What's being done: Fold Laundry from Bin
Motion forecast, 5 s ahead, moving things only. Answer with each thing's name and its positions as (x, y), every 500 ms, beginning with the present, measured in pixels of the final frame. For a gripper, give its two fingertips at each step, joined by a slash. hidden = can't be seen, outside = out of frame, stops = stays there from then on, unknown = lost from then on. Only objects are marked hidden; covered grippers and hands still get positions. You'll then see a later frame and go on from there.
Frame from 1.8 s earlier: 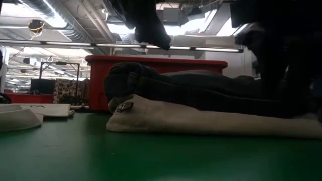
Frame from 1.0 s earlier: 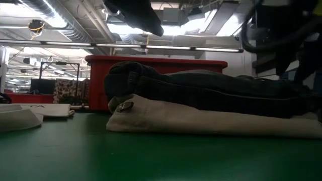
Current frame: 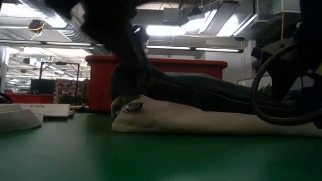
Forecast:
folded dark blue jeans: (207, 92) (207, 91) (207, 79) (204, 71) (201, 79) (204, 81) (210, 79) (209, 80) (207, 82) (206, 83) (204, 83)
folded beige trousers: (211, 120) (211, 121) (210, 119) (203, 120) (200, 122) (202, 123) (207, 123) (207, 123) (205, 123) stops
left gripper: (137, 80)/(150, 75) (133, 92)/(146, 88) (140, 43)/(148, 40) (145, 16)/(153, 13) (135, 44)/(145, 41) (128, 45)/(137, 42) (131, 31)/(144, 28) (137, 53)/(159, 49) (123, 80)/(135, 76) (118, 92)/(126, 88) (133, 65)/(142, 62)
right gripper: (274, 105)/(304, 112) (276, 106)/(303, 112) (283, 109)/(300, 113) (284, 105)/(300, 108) (284, 102)/(301, 105) (290, 97)/(303, 99) (284, 75)/(295, 75) (254, 56)/(269, 57) (239, 76)/(249, 77) (232, 85)/(240, 86) (220, 72)/(227, 72)

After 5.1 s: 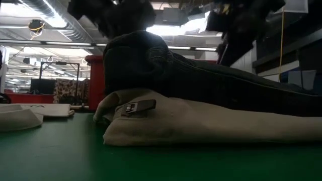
folded dark blue jeans: (204, 83) (204, 83) (204, 84) (204, 86) (204, 87) (204, 87) (225, 95) (232, 99) stops
folded beige trousers: (202, 123) (202, 123) (202, 124) (202, 124) (202, 125) (202, 125) (222, 123) (231, 120) stops
left gripper: (136, 59)/(146, 56) (150, 52)/(158, 50) (151, 45)/(158, 42) (148, 37)/(154, 33) (145, 29)/(149, 25) (145, 30)/(149, 26) (145, 32)/(149, 28) (145, 34)/(149, 30) (153, 23)/(157, 19) (149, 9)/(152, 6) (150, 12)/(153, 9)
right gripper: (217, 69)/(224, 69) (240, 61)/(247, 61) (242, 58)/(248, 58) (236, 57)/(241, 58) (230, 56)/(234, 58) (198, 69)/(205, 71) (222, 93)/(232, 94) (222, 96)/(232, 97) (211, 71)/(217, 73) (191, 42)/(195, 46) (186, 38)/(192, 41)

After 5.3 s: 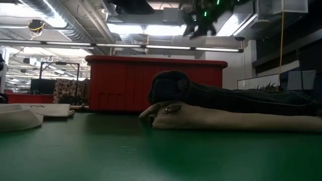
light blue jeans: hidden hidden hidden hidden hidden hidden hidden hidden (162, 40) (172, 38) (189, 35)
right gripper: (183, 36)/(191, 39) (181, 68)/(193, 69) (179, 76)/(192, 78) (175, 86)/(187, 87) (174, 91)/(180, 92) (171, 84)/(176, 85) (168, 75)/(172, 76) (166, 69)/(170, 70) outside outside outside

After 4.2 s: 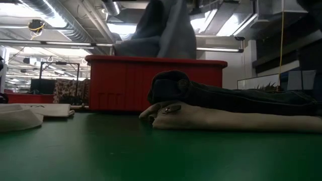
light blue jeans: (162, 40) (179, 37) (196, 34) (207, 32) (210, 31) (213, 30) (212, 31) (210, 33) (208, 34) (198, 38) (186, 39)
left gripper: outside outside outside (138, 11)/(142, 8) (144, 21)/(150, 17) (150, 32)/(157, 26) (153, 25)/(160, 21) (155, 15)/(162, 12) (158, 5)/(163, 3) outside outside

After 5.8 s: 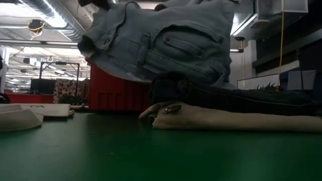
light blue jeans: (165, 47) (164, 49) (163, 53) stops
right gripper: outside (207, 2)/(212, 2) (215, 9)/(220, 9) (223, 13)/(227, 13) outside outside outside (212, 36)/(230, 50) (213, 59)/(229, 71) (211, 66)/(219, 68) (200, 43)/(205, 43)

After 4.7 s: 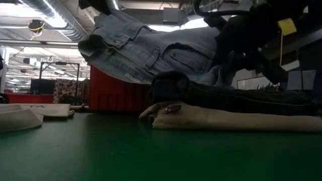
light blue jeans: (165, 55) (164, 52) (156, 31) (128, 36) (111, 60) (111, 69) (111, 69) (111, 70) (111, 71) stops
left gripper: (108, 16)/(112, 13) (108, 16)/(111, 14) outside outside outside (56, 29)/(65, 28) (56, 28)/(65, 27) (57, 29)/(66, 28) (57, 31)/(66, 30) (58, 34)/(67, 33) (58, 35)/(67, 34)
right gripper: (210, 68)/(215, 67) (193, 26)/(199, 26) outside outside outside (196, 18)/(201, 17) (196, 17)/(201, 16) (197, 18)/(202, 17) (197, 19)/(202, 18) stops

